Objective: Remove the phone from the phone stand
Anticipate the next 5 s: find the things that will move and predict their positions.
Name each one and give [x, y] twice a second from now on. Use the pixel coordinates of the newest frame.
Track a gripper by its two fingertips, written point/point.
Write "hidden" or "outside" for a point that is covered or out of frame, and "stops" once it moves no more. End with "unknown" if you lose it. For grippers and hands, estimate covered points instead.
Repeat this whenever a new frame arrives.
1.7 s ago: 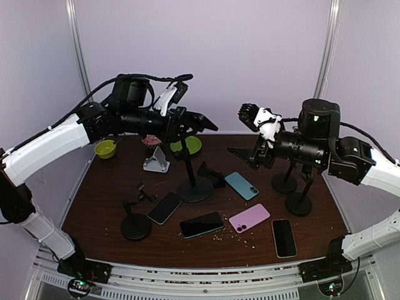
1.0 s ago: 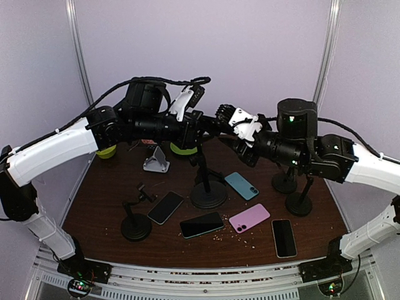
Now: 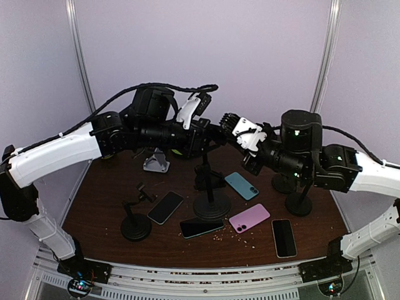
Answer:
black phone stand with round base: [208, 180] [216, 193] [220, 202] [221, 201] [224, 196] [224, 185] [181, 151] [127, 135] [112, 168] [114, 177] [113, 186]
black phone: [223, 136] [239, 150] [250, 159] [254, 160] [262, 158] [270, 150] [265, 161] [254, 173] [241, 173] stops
robot's left gripper: [210, 138]/[218, 141] [226, 158]/[233, 162] [230, 161]/[237, 165] [230, 163]/[238, 167] [236, 158]/[244, 162] [241, 149]/[249, 153] [192, 96]/[200, 99] [129, 100]/[136, 103] [111, 140]/[118, 143] [113, 148]/[120, 151] [110, 160]/[117, 163]
robot's right gripper: [227, 140]/[229, 137] [244, 162]/[246, 160] [254, 167]/[255, 164] [260, 170]/[261, 168] [271, 168]/[272, 166] [284, 164]/[285, 162] [285, 175]/[286, 173] [268, 182]/[269, 180] [255, 182]/[256, 180] stops

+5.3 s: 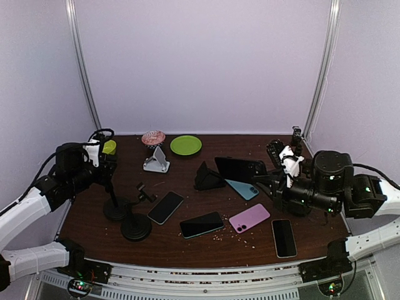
black phone: [241, 170] [219, 169] [197, 168] [170, 178] [154, 186] [151, 191] stops
robot's left gripper: [107, 162]/[116, 165] [91, 159]/[114, 163] [79, 169]/[102, 171] stops
robot's right gripper: [254, 178]/[255, 177] [247, 168]/[248, 167] [213, 159]/[214, 159] [176, 178]/[178, 178] [159, 186]/[161, 187] [154, 190]/[155, 191] [153, 188]/[156, 191] [154, 187]/[161, 193] [159, 179]/[166, 186] [162, 173]/[170, 180] [171, 161]/[180, 167]

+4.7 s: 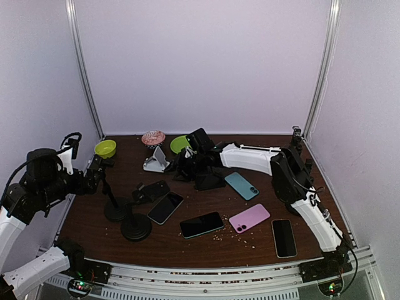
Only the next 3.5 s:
robot's left gripper: [78, 172]/[101, 174] [77, 171]/[100, 173] [77, 159]/[102, 160] [80, 163]/[104, 167] [67, 155]/[92, 158] [53, 157]/[79, 159] [47, 147]/[73, 149] [58, 156]/[82, 158]
robot's right gripper: [166, 170]/[174, 177] [178, 141]/[188, 146] [242, 122]/[253, 121] [305, 136]/[326, 136] [317, 142]/[338, 146] [325, 133]/[345, 142] [309, 124]/[323, 132] [309, 129]/[321, 136]

